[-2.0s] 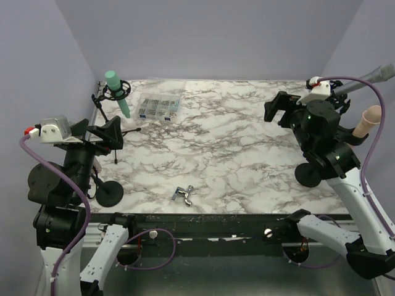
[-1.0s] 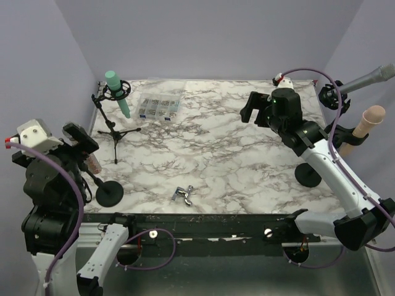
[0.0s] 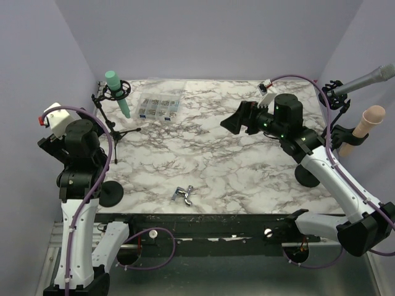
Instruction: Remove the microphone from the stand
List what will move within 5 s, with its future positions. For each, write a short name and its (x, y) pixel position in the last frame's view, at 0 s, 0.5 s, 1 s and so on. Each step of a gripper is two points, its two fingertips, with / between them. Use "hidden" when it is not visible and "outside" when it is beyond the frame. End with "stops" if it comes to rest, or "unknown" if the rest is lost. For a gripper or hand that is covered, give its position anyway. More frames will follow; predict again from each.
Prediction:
glittery microphone: hidden hidden (102, 141) (130, 130) (147, 127) (162, 128) (164, 130) (165, 130) (166, 130) (167, 130) (173, 125)
black round-base microphone stand: (99, 178) (99, 178) (115, 169) (130, 162) (147, 156) (157, 153) (157, 154) (158, 154) (158, 155) (159, 155) (163, 156)
robot's left gripper: (60, 141)/(84, 122) (70, 138)/(82, 129) (90, 130)/(101, 126) (125, 117)/(136, 118) (152, 113)/(161, 118) (159, 113)/(171, 121) (144, 113)/(166, 128) (101, 120)/(129, 120) (104, 120)/(132, 118) (131, 112)/(155, 119) (145, 112)/(166, 125)
robot's right gripper: (222, 122)/(238, 120) (221, 123)/(236, 121) (221, 124)/(235, 121) (214, 128)/(228, 126) (204, 136)/(218, 132) (193, 139)/(208, 134) (171, 137)/(188, 129) (155, 118)/(179, 116) (157, 120)/(179, 118) (163, 119)/(174, 117) (170, 115)/(179, 110)

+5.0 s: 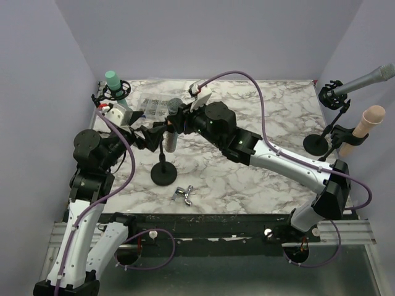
glittery microphone: (173, 125) (173, 124) (173, 124) (172, 123) (172, 123) (173, 119) (182, 110) (202, 113) hidden (223, 144) (234, 160)
black round-base microphone stand: (163, 156) (164, 156) (164, 156) (164, 156) (164, 156) (164, 156) (164, 153) (156, 150) (155, 148) stops
robot's left gripper: (144, 112)/(166, 125) (152, 115)/(171, 127) (155, 118)/(171, 128) (157, 120)/(171, 129) (157, 119)/(172, 129) (163, 124)/(166, 126) (158, 124)/(163, 127) (147, 122)/(153, 125) (144, 121)/(151, 123) stops
robot's right gripper: (170, 115)/(179, 110) (170, 114)/(179, 109) (170, 114)/(178, 110) (169, 114)/(177, 109) (168, 113)/(177, 109) (169, 110)/(177, 106) (177, 96)/(187, 93) (202, 105)/(212, 103) (211, 112)/(220, 110) (215, 128)/(223, 125) (228, 157)/(235, 152)

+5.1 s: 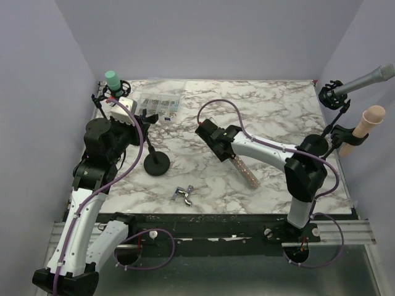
glittery microphone: (237, 165) (217, 158) hidden (216, 162) stops
black round-base microphone stand: (154, 147) (153, 147) (152, 146) (151, 146) (151, 147) (151, 148) (151, 152) (153, 158) stops
robot's left gripper: (142, 120)/(149, 122) (140, 120)/(147, 122) (140, 120)/(147, 122) (138, 120)/(146, 122) (139, 120)/(146, 122) (137, 121)/(147, 124) (139, 120)/(145, 122) (138, 129)/(149, 132) (136, 132)/(159, 136) (138, 127)/(155, 125) (146, 131)/(151, 131)
robot's right gripper: (226, 155)/(233, 149) (201, 158)/(204, 150) (200, 164)/(201, 156) (198, 168)/(201, 155) (196, 170)/(201, 150) (190, 150)/(208, 136) (174, 137)/(192, 131) (181, 142)/(200, 136) (190, 145)/(208, 138) (194, 145)/(212, 137) (196, 146)/(214, 139)

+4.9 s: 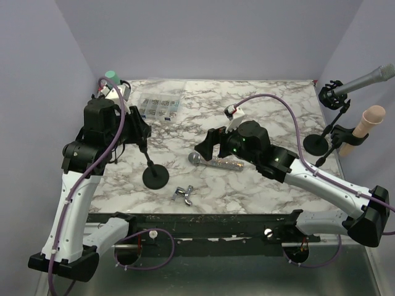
black round-base microphone stand: (152, 159) (151, 160) (151, 160) (151, 162) (150, 167) (148, 174) (144, 178) stops
robot's left gripper: (143, 129)/(151, 128) (145, 129)/(150, 128) (148, 126)/(152, 125) (143, 130)/(147, 129) (141, 139)/(150, 136) (145, 152)/(154, 147) (133, 158)/(152, 150) (108, 134)/(134, 127) (94, 108)/(119, 99) (99, 84)/(120, 79) (103, 78)/(116, 75)
robot's right gripper: (196, 146)/(214, 139) (195, 146)/(213, 139) (195, 147)/(213, 139) (194, 148)/(212, 141) (180, 154)/(195, 149) (172, 155)/(184, 153) (173, 157)/(185, 153) (176, 156)/(189, 151) (179, 158)/(194, 153) (182, 157)/(197, 152) (183, 157)/(199, 151)

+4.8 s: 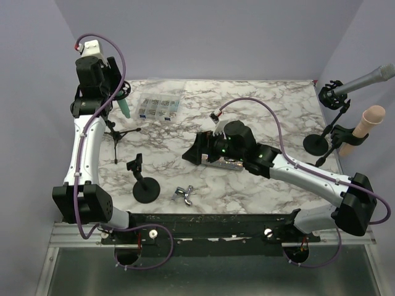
mint green microphone: (118, 94) (118, 92) (107, 83) (110, 78) (140, 84) (197, 109) (213, 126) (216, 136) (218, 146) stops
robot's left gripper: (101, 78)/(117, 75) (106, 77)/(116, 75) (94, 69)/(105, 67) (86, 67)/(97, 65) (108, 66)/(112, 64) (176, 90)/(179, 88) (202, 111)/(205, 108) (195, 108)/(205, 103) (177, 91)/(191, 93) (176, 92)/(191, 94) (174, 92)/(188, 92)
robot's right gripper: (183, 156)/(199, 151) (183, 157)/(198, 152) (178, 160)/(194, 156) (176, 163)/(192, 160) (179, 164)/(195, 160) (205, 143)/(225, 135) (212, 134)/(224, 128) (216, 135)/(223, 129) (219, 147)/(222, 140) (215, 149)/(216, 142) (215, 147)/(216, 141)

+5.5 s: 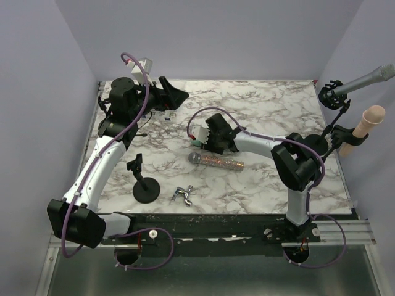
robot's left gripper: (173, 93)/(187, 93) (172, 94)/(187, 94) (171, 93)/(186, 94) (163, 88)/(180, 91) (120, 119)/(145, 114) (111, 152)/(126, 135) (112, 140)/(121, 123) (116, 131)/(122, 122) (115, 127)/(120, 120) (117, 126)/(119, 123) (118, 125)/(119, 122)
robot's right gripper: (215, 149)/(217, 141) (214, 149)/(217, 140) (216, 148)/(219, 136) (219, 130)/(235, 114) (221, 129)/(241, 118) (216, 134)/(234, 122) (218, 133)/(236, 120) (217, 134)/(235, 121) stops

